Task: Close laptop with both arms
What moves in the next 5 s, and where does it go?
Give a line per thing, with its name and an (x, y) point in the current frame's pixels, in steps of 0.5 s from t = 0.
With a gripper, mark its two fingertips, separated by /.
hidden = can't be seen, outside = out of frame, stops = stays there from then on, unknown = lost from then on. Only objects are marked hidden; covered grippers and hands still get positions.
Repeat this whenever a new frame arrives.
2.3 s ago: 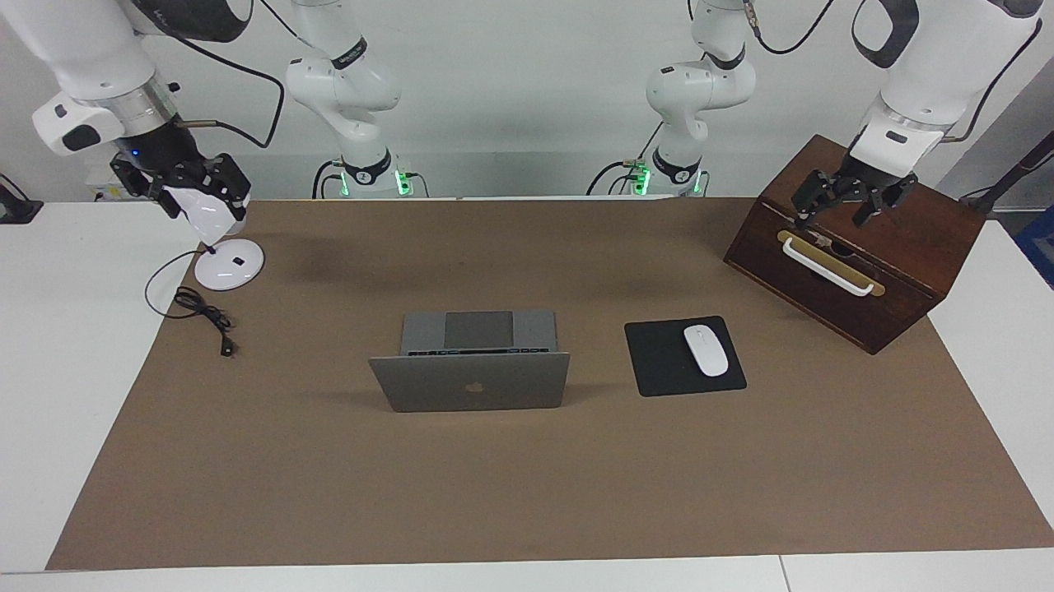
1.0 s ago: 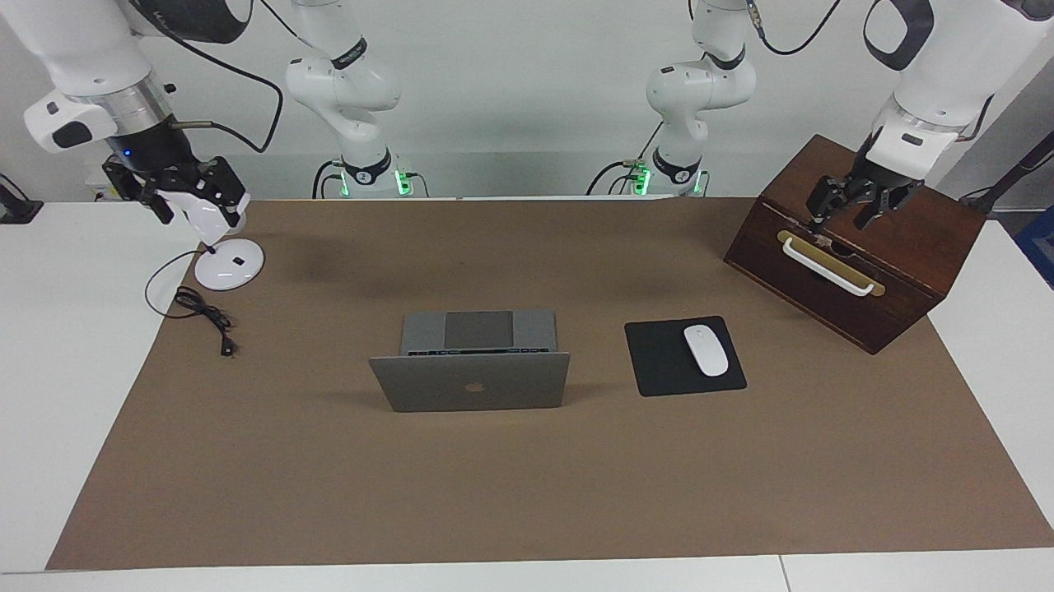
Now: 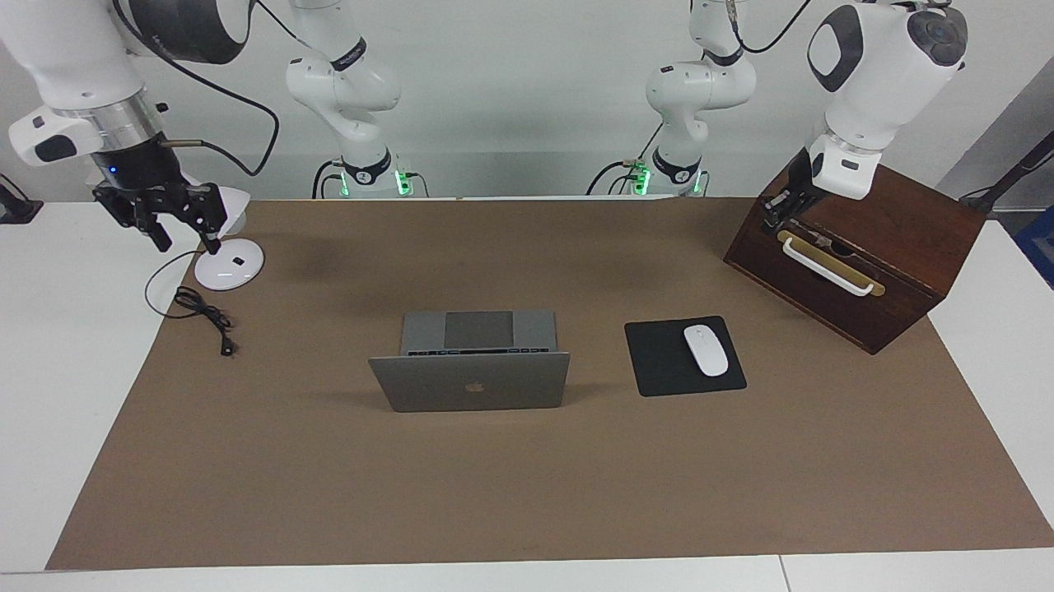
robot's left gripper: (766, 231)/(766, 231) (728, 240)/(728, 239) (669, 257)/(669, 257) (632, 271)/(632, 271) (602, 296)/(602, 296) (578, 303)/(578, 303) (552, 313)/(552, 313) (550, 325)/(549, 325) stops
robot's right gripper: (166, 247)/(214, 250) (169, 288)/(170, 288) (180, 344)/(181, 344) (242, 396)/(243, 396) (336, 408)/(337, 408) (423, 399)/(423, 399) (452, 391)/(452, 391) (450, 395)/(450, 395) (460, 390)/(461, 390) (467, 364)/(467, 364) (469, 348)/(469, 348)

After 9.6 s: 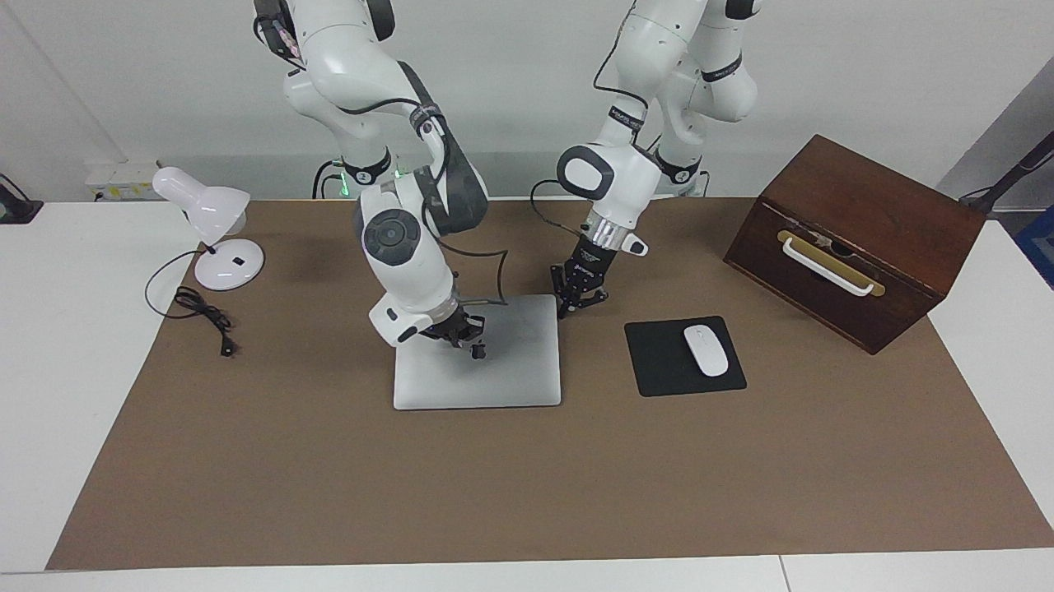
robot's left gripper: (561, 319)/(561, 319) (581, 326)/(580, 326) (627, 341)/(627, 341) (661, 353)/(661, 352) (728, 378)/(727, 378) (763, 392)/(763, 392) (759, 391)/(759, 391) (764, 350)/(764, 350) (784, 261)/(784, 261) (781, 228)/(802, 217) (781, 217)/(821, 201)
robot's right gripper: (457, 343)/(457, 343) (449, 345)/(449, 345) (354, 339)/(354, 339) (239, 310)/(240, 310) (212, 256)/(213, 256) (213, 217)/(225, 217) (192, 221)/(251, 220) (183, 219)/(248, 218) (192, 212)/(256, 211) (199, 209)/(263, 207) (201, 209)/(264, 207)

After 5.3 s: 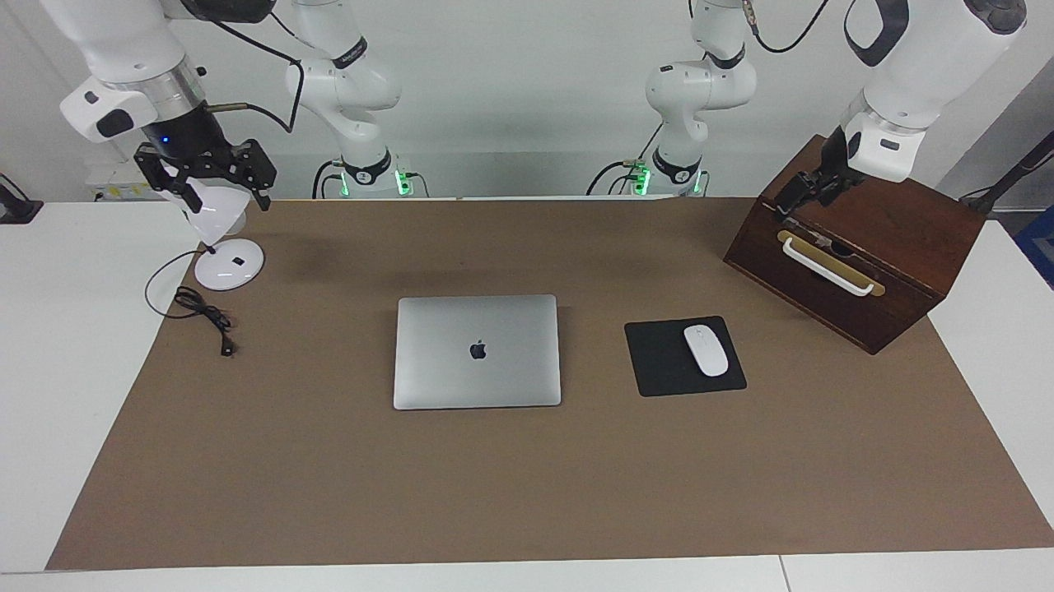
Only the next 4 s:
robot's left gripper: (781, 218)/(821, 202) (786, 226)/(826, 211) (787, 226)/(831, 214) (791, 223)/(838, 212) (789, 227)/(836, 218) (791, 232)/(839, 223) (794, 228)/(845, 222) stops

